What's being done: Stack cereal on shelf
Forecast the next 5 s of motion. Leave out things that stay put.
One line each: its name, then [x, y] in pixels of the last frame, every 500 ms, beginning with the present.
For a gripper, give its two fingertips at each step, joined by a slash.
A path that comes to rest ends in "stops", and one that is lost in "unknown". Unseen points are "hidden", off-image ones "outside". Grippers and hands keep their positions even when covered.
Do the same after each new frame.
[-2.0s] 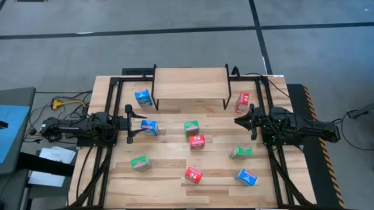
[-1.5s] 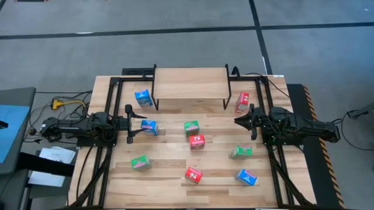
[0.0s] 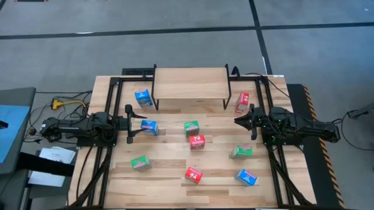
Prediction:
robot's left gripper: [148, 119]/[148, 129] [148, 119]/[148, 129] [147, 119]/[148, 128] [147, 117]/[148, 127] [147, 118]/[148, 127] [146, 113]/[148, 124] [146, 111]/[148, 122] [139, 103]/[141, 114] [128, 95]/[130, 108] [140, 99]/[142, 112] [151, 107]/[153, 120]

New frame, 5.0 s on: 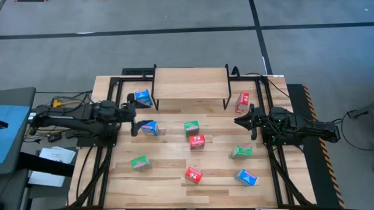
blue cereal box: [150, 128] [150, 128] [150, 128] [150, 128] [150, 128] [150, 128] [150, 128] [152, 128] [157, 127] [161, 124] [162, 119]
robot's left gripper: [151, 107]/[153, 120] [154, 115]/[155, 127] [151, 118]/[152, 129] [147, 120]/[149, 131] [147, 121]/[148, 130] [147, 122]/[148, 129] [148, 122]/[149, 129] [150, 121]/[151, 128] [154, 120]/[156, 127] [160, 115]/[161, 123] [161, 110]/[162, 117]

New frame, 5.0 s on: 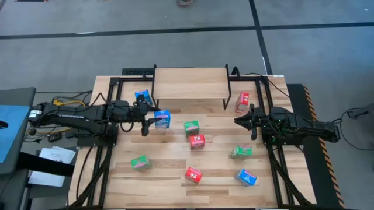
blue cereal box: [162, 119] [163, 118] [162, 103] [161, 87] [164, 73] [165, 65] stops
robot's left gripper: [161, 110]/[162, 117] [161, 109]/[162, 115] [161, 97]/[163, 103] [156, 80]/[159, 86] [160, 63]/[162, 69] [162, 55]/[164, 61] [164, 59]/[165, 64] [163, 58]/[164, 63] [163, 57]/[164, 62] stops

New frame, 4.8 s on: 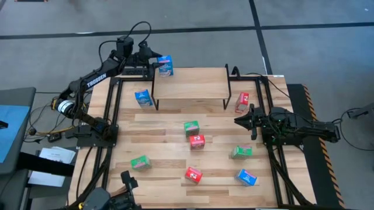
robot's left gripper: [162, 56]/[164, 63] [161, 54]/[163, 61] [160, 54]/[162, 61] [169, 69]/[170, 77] [173, 94]/[170, 102] [176, 110]/[172, 119] [177, 109]/[175, 118] stops
robot's right gripper: [234, 122]/[234, 119] [234, 122]/[234, 119] [234, 122]/[234, 119] [234, 122]/[234, 119] [234, 122]/[234, 119] [234, 121]/[234, 119] [234, 122]/[234, 119] [234, 122]/[235, 115] [234, 122]/[235, 115] [239, 114]/[238, 107] [254, 106]/[251, 97]

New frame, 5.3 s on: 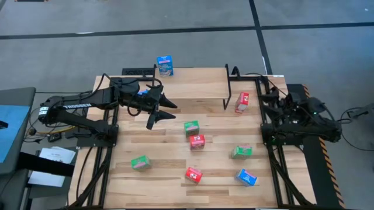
robot's left gripper: [177, 107]/[176, 116] [177, 107]/[176, 116] [177, 106]/[176, 115] [177, 106]/[176, 115] [177, 106]/[176, 115] [177, 107]/[176, 116] [175, 109]/[175, 118] [176, 114]/[174, 124] stops
robot's right gripper: [260, 105]/[258, 95] [261, 105]/[259, 95] [261, 106]/[260, 93] [266, 103]/[264, 90] [256, 86]/[260, 77] [252, 82]/[259, 78] [249, 90]/[258, 89] [247, 95]/[258, 94] [248, 95]/[259, 94] [245, 95]/[256, 96] [243, 97]/[254, 98]

